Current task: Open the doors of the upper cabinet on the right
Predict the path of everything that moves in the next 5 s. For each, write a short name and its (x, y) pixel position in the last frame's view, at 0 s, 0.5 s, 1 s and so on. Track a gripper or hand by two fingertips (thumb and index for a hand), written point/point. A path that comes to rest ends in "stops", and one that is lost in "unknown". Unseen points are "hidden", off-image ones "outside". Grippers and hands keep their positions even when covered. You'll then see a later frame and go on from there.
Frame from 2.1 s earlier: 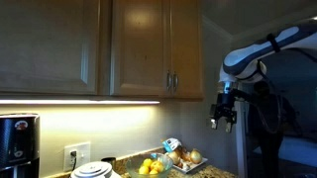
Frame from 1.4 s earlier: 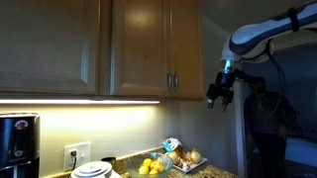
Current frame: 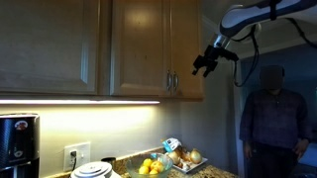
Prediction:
hand on the left: (250, 154)/(248, 159) (253, 162)/(251, 167) (253, 163)/(251, 168) (259, 166)/(257, 172) (263, 168)/(261, 174) (268, 168)/(266, 174) (271, 170)/(269, 175) stops
hand on the right: (294, 151)/(297, 158) (298, 155)/(304, 166) outside outside outside outside outside outside outside outside outside
gripper: (204, 77)/(194, 75) (195, 79)/(186, 77) (187, 82)/(177, 80) (182, 83)/(176, 82) (180, 82)/(180, 82) (183, 83)/(179, 82) (185, 83)/(176, 81) (185, 83)/(176, 82) (185, 82)/(176, 81) (184, 82)/(175, 81) (182, 82)/(173, 82)

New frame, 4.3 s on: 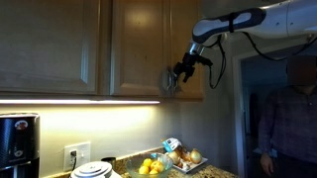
wooden cabinet door with metal handle: (187, 48) (187, 48) (187, 48) (187, 48) (187, 48) (190, 48) (199, 48) (215, 48) (220, 48) (215, 48) (213, 48)
gripper: (184, 82)/(176, 81) (183, 80)/(174, 80) (180, 85)/(173, 85) (178, 85)/(175, 85) (177, 84)/(176, 84) (181, 84)/(180, 84) (200, 82)/(199, 82) (237, 81)/(235, 81) (253, 79)/(249, 83) (247, 84)/(247, 91) (236, 90)/(239, 97)

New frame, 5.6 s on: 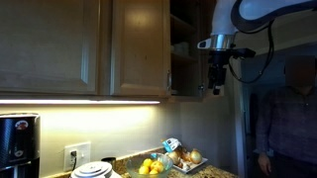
wooden cabinet door with metal handle: (212, 48) (213, 48) (216, 48) (224, 48) (229, 48) stops
hand on the left: (270, 169)/(268, 174) (270, 168)/(268, 174) (269, 168)/(268, 174) (270, 168)/(268, 174) (271, 168)/(269, 174) (271, 168)/(270, 173) (275, 164)/(274, 169) (286, 153)/(283, 159) (281, 152)/(278, 158) (281, 154)/(278, 159) (283, 155)/(279, 160)
gripper: (210, 88)/(216, 94) (194, 82)/(193, 89) (201, 76)/(200, 85) (224, 74)/(223, 84) (242, 76)/(240, 85) (217, 80)/(213, 87) (200, 85)/(193, 89) (186, 87)/(178, 88) (176, 87)/(167, 88) (171, 86)/(165, 86) (171, 85)/(165, 86)

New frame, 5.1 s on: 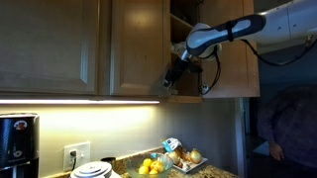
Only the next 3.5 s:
wooden cabinet door with metal handle: (141, 47) (144, 47) (147, 47) (149, 47) (147, 47) (144, 46) (141, 45) (126, 45)
gripper: (171, 85)/(166, 86) (175, 84)/(172, 86) (182, 81)/(181, 84) (190, 77)/(192, 80) (184, 69)/(191, 72) (164, 67)/(176, 69) (163, 84)/(174, 86) (171, 104)/(172, 107)

